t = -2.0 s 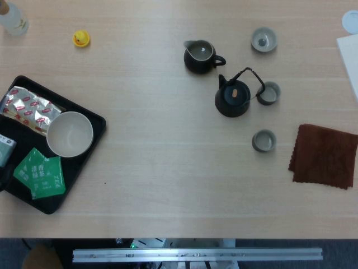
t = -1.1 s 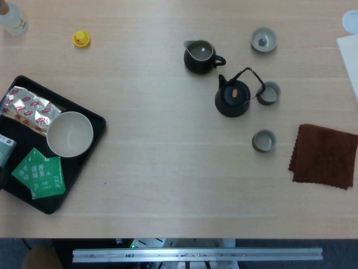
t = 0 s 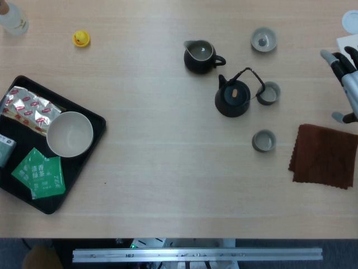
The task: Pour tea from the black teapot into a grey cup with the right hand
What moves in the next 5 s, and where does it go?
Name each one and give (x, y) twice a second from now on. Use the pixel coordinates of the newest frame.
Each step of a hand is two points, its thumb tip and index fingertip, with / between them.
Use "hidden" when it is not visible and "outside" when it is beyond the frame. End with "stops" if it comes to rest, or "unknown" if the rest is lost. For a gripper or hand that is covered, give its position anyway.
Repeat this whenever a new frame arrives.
right robot hand: (333, 115)/(322, 52) (300, 113)/(287, 62) (282, 112)/(269, 65) (267, 121)/(253, 78) (272, 137)/(255, 94) (280, 138)/(265, 98) (271, 128)/(258, 90) (272, 115)/(261, 79) (278, 112)/(263, 67) (279, 108)/(265, 64) (263, 110)/(248, 69)

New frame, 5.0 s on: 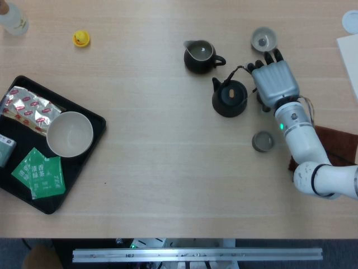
black teapot: (230, 96) (224, 103) (223, 105) (223, 105) (223, 110) (222, 116) (222, 119) (222, 121) (221, 121) (221, 120) (219, 119)
right robot hand: (263, 110)/(248, 69) (248, 114)/(230, 70) (246, 110)/(228, 66) (239, 112)/(222, 70) (233, 115)/(219, 74) (229, 116)/(219, 82) (225, 120)/(216, 89) (221, 125)/(215, 98) (219, 130)/(216, 108) (216, 129)/(221, 115) (215, 128)/(223, 115)

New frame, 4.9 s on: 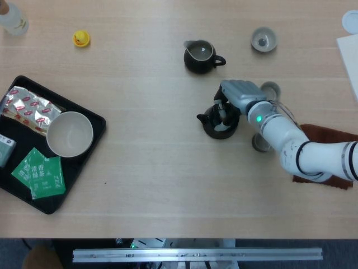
black teapot: (219, 120) (217, 116) (216, 112) (221, 105) (228, 100) (227, 98) (240, 98) (259, 104) (281, 111) (294, 115) (298, 117)
right robot hand: (215, 129)/(223, 116) (215, 126)/(225, 111) (212, 121)/(226, 106) (202, 107)/(229, 97) (208, 91)/(235, 91) (223, 76)/(235, 87) (232, 79)/(245, 89) (249, 88)/(261, 97) (269, 98)/(281, 105) (279, 106)/(291, 111) (279, 115)/(292, 115)

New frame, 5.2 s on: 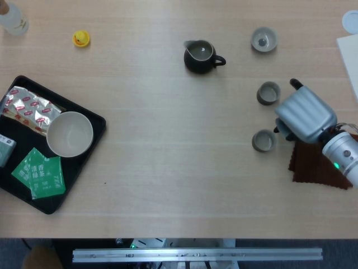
black teapot: (299, 117) (295, 115) (296, 113) (299, 112) (297, 117) (289, 122) (271, 119) (248, 113) (237, 113) (236, 115) (235, 116)
right robot hand: (278, 120)/(292, 117) (268, 127)/(285, 119) (267, 129)/(285, 120) (269, 128)/(287, 120) (270, 130)/(287, 122) (270, 122)/(285, 121) (257, 109)/(271, 114) (237, 98)/(250, 106) (224, 99)/(237, 108) (224, 101)/(236, 110) (223, 103)/(235, 111)

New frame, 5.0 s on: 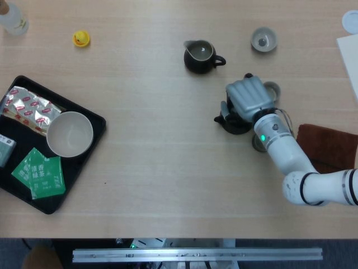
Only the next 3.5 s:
right robot hand: (223, 103)/(235, 111) (216, 120)/(232, 111) (213, 124)/(225, 104) (227, 119)/(227, 89) (279, 114)/(270, 76) (330, 115)/(327, 77) outside outside

